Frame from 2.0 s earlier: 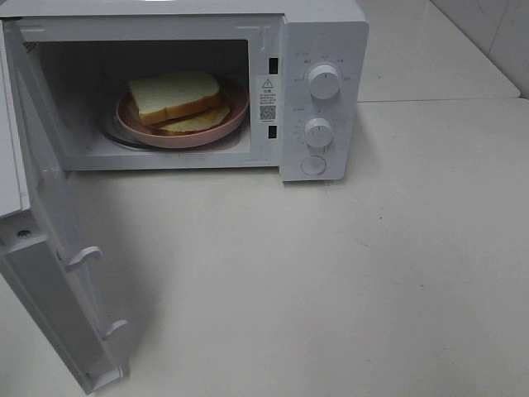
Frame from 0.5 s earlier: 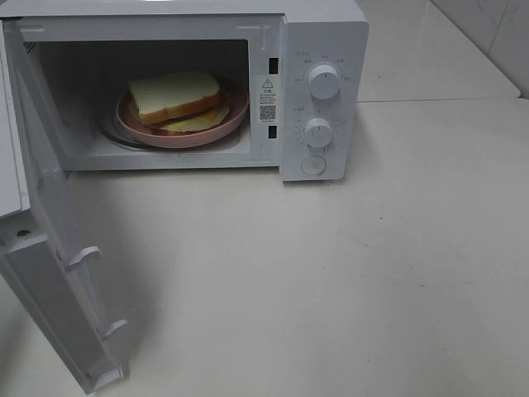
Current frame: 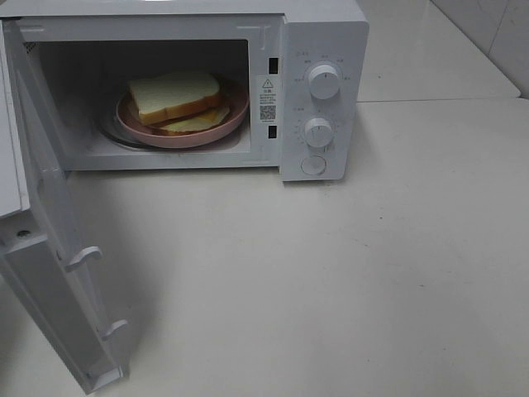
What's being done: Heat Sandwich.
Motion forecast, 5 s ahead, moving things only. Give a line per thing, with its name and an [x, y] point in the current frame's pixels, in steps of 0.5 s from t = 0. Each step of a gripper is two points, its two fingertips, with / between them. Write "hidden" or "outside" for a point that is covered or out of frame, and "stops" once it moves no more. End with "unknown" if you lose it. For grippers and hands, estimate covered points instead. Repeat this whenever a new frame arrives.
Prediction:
white microwave door: [46, 201] [64, 192] [81, 182] [114, 161] [141, 125] [149, 108] [149, 108] [150, 106] stops
left gripper: outside outside [28, 139]/[32, 146] [61, 138]/[66, 145] [109, 127]/[115, 133] [137, 120]/[142, 127] [162, 116]/[164, 125] [184, 120]/[186, 129] [185, 119]/[187, 127] [182, 111]/[184, 119] [180, 109]/[182, 117]

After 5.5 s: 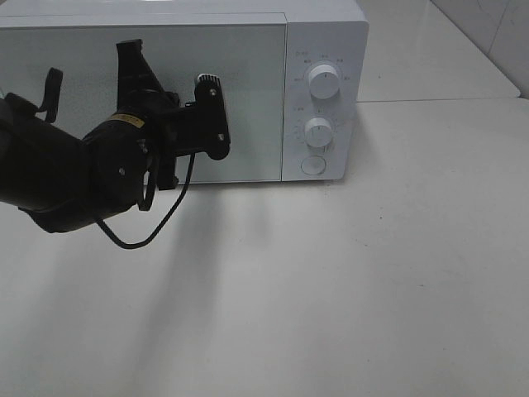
left gripper: [176, 107]/[179, 115] [152, 104]/[157, 112] [153, 117]/[160, 124] [144, 143]/[150, 151] [92, 156]/[97, 165] outside outside outside outside outside outside

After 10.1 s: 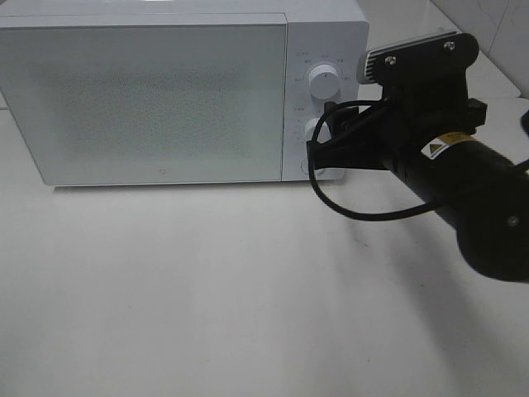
right gripper: [328, 108]/[388, 101] [319, 126]/[376, 122] [303, 136]/[359, 133] [310, 127]/[365, 124] [307, 124]/[360, 120] [298, 141]/[351, 135] [293, 132]/[345, 127] [294, 133]/[343, 129] [302, 133]/[335, 131] [304, 131]/[332, 134] [307, 125]/[330, 140]

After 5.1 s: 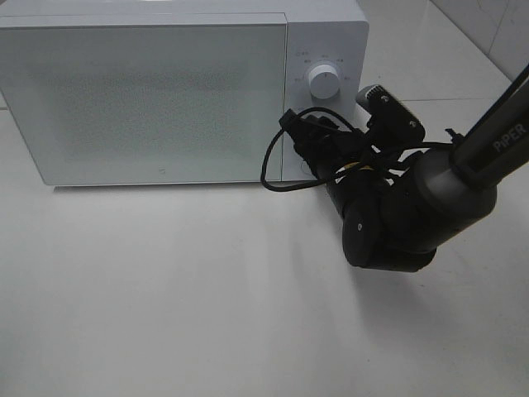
right gripper: [308, 123]/[329, 141] [317, 118]/[320, 146] [326, 120]/[312, 145] [325, 120]/[312, 145] [314, 107]/[298, 157] [308, 148]/[303, 203] [311, 161]/[332, 202] [314, 169]/[359, 187] [318, 168]/[373, 164] stops

